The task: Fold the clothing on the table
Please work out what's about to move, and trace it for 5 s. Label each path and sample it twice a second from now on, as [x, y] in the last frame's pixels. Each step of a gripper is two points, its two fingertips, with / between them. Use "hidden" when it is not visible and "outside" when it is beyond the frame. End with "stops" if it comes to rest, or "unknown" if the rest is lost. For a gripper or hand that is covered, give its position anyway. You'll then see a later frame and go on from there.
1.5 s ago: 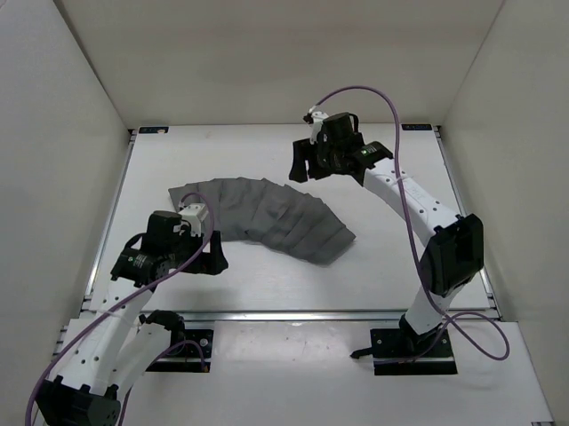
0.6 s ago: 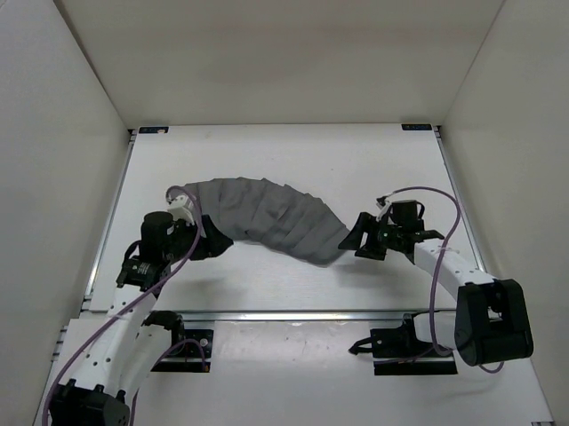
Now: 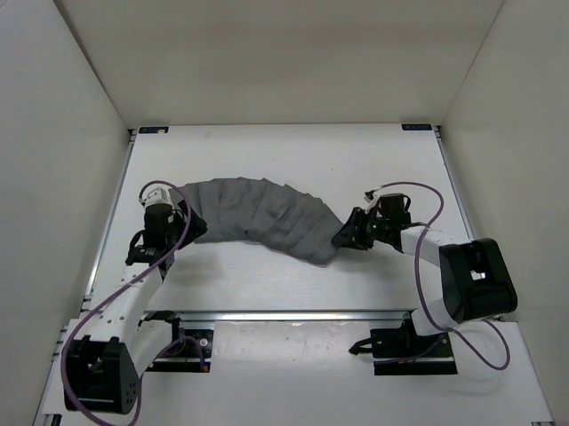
gray pleated skirt: [265, 217] [268, 207] [271, 196] [272, 200] [274, 209] [274, 208] [274, 205] [274, 203] [268, 189] [268, 166] [275, 138]
left gripper: [185, 201]/[207, 227] [185, 188]/[197, 205] [184, 175]/[187, 183] [195, 181]/[198, 189] [210, 193]/[215, 205] [214, 204]/[218, 214] [218, 216]/[220, 223] [221, 228]/[222, 232] [211, 147]/[211, 150] [210, 120]/[210, 123] [219, 138]/[219, 142]
right gripper: [332, 241]/[335, 246] [339, 216]/[342, 221] [347, 192]/[349, 196] [346, 189]/[354, 193] [343, 193]/[359, 197] [338, 204]/[351, 208] [333, 217]/[341, 220] [327, 229]/[331, 232] [338, 152]/[340, 156] [344, 120]/[345, 123] [343, 136]/[344, 140]

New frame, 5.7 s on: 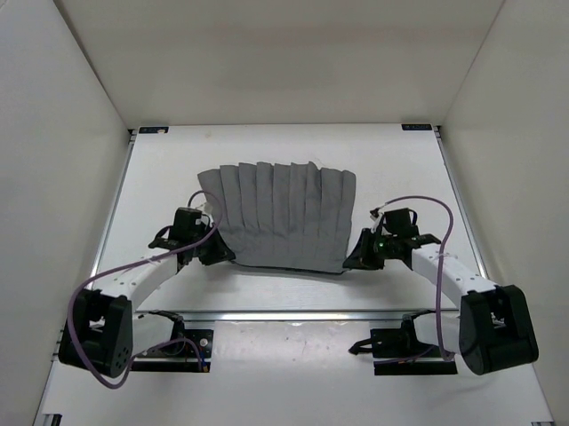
gray pleated skirt: [281, 217] [280, 228] [281, 228] [283, 228] [284, 228] [284, 228] [280, 226] [297, 226] [293, 227] [279, 229] [269, 231]
left gripper: [235, 256]/[235, 259] [235, 271]/[235, 275] [236, 249]/[230, 256] [237, 226]/[226, 236] [237, 207]/[221, 219] [232, 220]/[213, 232] [226, 253]/[209, 264] [245, 249]/[238, 257] [253, 250]/[249, 255] stops
right gripper: [342, 264]/[344, 267] [348, 271]/[349, 274] [345, 247]/[350, 252] [343, 223]/[351, 230] [342, 206]/[353, 214] [349, 237]/[365, 249] [341, 243]/[346, 248] [358, 239]/[361, 243] [332, 236]/[335, 240] [291, 234]/[294, 237] [258, 242]/[262, 244]

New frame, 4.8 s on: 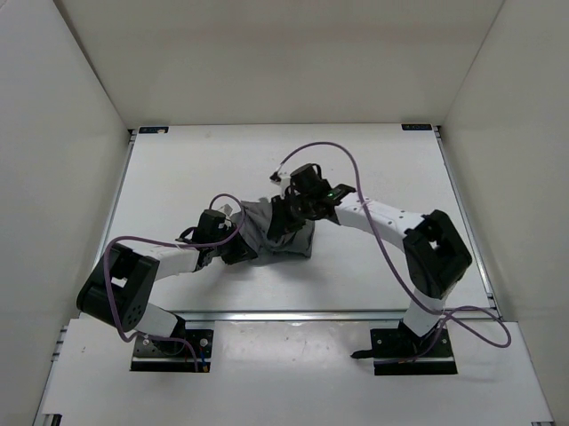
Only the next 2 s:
gray pleated skirt: [272, 230] [265, 233] [265, 232] [264, 234] [259, 234]
left gripper: [257, 254]/[253, 257] [248, 255]/[245, 259] [245, 256]/[241, 261] [237, 241]/[222, 253] [231, 238]/[218, 249]
right gripper: [268, 237]/[271, 240] [245, 247]/[249, 250] [268, 218]/[270, 222] [256, 246]/[259, 248] [244, 239]/[248, 242]

